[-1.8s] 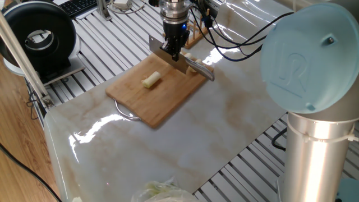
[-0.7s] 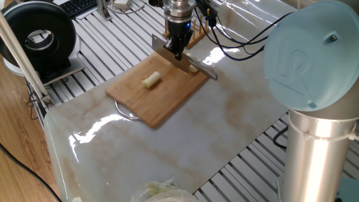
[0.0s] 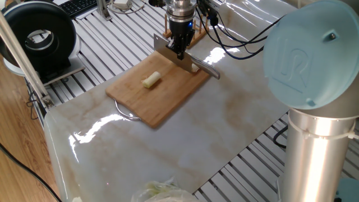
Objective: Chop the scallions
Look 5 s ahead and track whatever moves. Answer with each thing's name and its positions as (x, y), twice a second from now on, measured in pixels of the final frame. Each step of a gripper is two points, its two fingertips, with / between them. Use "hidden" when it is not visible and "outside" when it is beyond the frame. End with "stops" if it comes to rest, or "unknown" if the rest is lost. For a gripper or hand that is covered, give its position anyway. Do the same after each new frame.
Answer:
steel cleaver: (182, 57) (181, 58) (174, 57) (159, 60) (149, 72) (150, 83) (154, 84) (157, 82) (160, 80) (163, 77) (165, 74)
gripper: (180, 59)/(181, 59) (180, 59)/(180, 59) (173, 57)/(173, 57) (157, 61)/(157, 61) (148, 72)/(148, 72) (148, 84)/(149, 84) (153, 86)/(153, 85) (155, 84)/(155, 84) (159, 82)/(160, 81) (162, 78)/(162, 78) (165, 75)/(165, 75)

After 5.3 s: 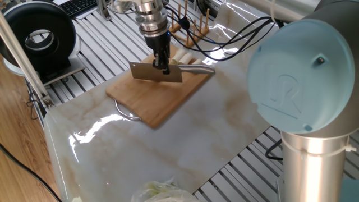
steel cleaver: (168, 72) (173, 67) (172, 63) (171, 62) (173, 62) (177, 62) (179, 60) (183, 58) (183, 58) stops
gripper: (167, 73)/(167, 73) (172, 69)/(172, 69) (172, 65)/(172, 65) (168, 64)/(168, 63) (171, 64)/(171, 64) (174, 64)/(174, 64) (178, 62)/(178, 62) (181, 61)/(181, 60) (181, 61)/(181, 60) (179, 59)/(179, 59) (178, 58)/(178, 58)

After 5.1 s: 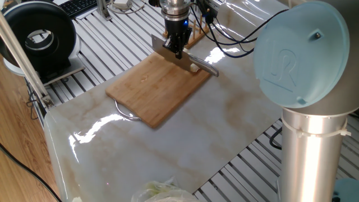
steel cleaver: (181, 57) (183, 57) (185, 57) (186, 57) (186, 56) (186, 56) (184, 56) (184, 50) (186, 45) stops
gripper: (179, 58)/(179, 58) (181, 58)/(181, 58) (183, 58)/(183, 58) (184, 58)/(184, 58) (183, 58)/(184, 57) (184, 58)/(184, 57) (181, 58)/(182, 58) (181, 52)/(182, 52) (184, 46)/(184, 46) stops

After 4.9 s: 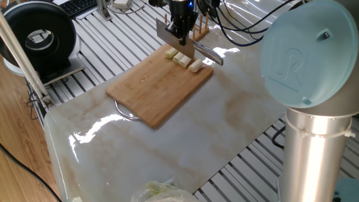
steel cleaver: (185, 43) (187, 41) (189, 39) (190, 37) (193, 37) (194, 38) (195, 41) (195, 43) stops
gripper: (183, 45)/(183, 45) (186, 42)/(187, 42) (187, 41)/(187, 41) (187, 40)/(187, 40) (191, 39)/(191, 38) (192, 40)/(192, 40) (192, 43)/(192, 43) (193, 45)/(193, 45) stops

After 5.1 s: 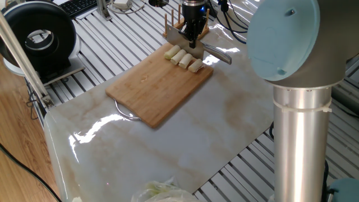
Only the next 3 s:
steel cleaver: (194, 45) (194, 45) (194, 40) (191, 38) (184, 39) (177, 35) (176, 29)
gripper: (192, 47)/(192, 47) (192, 47)/(192, 47) (192, 42)/(192, 42) (187, 41)/(187, 41) (180, 41)/(180, 40) (174, 36)/(174, 36) (174, 30)/(174, 30)

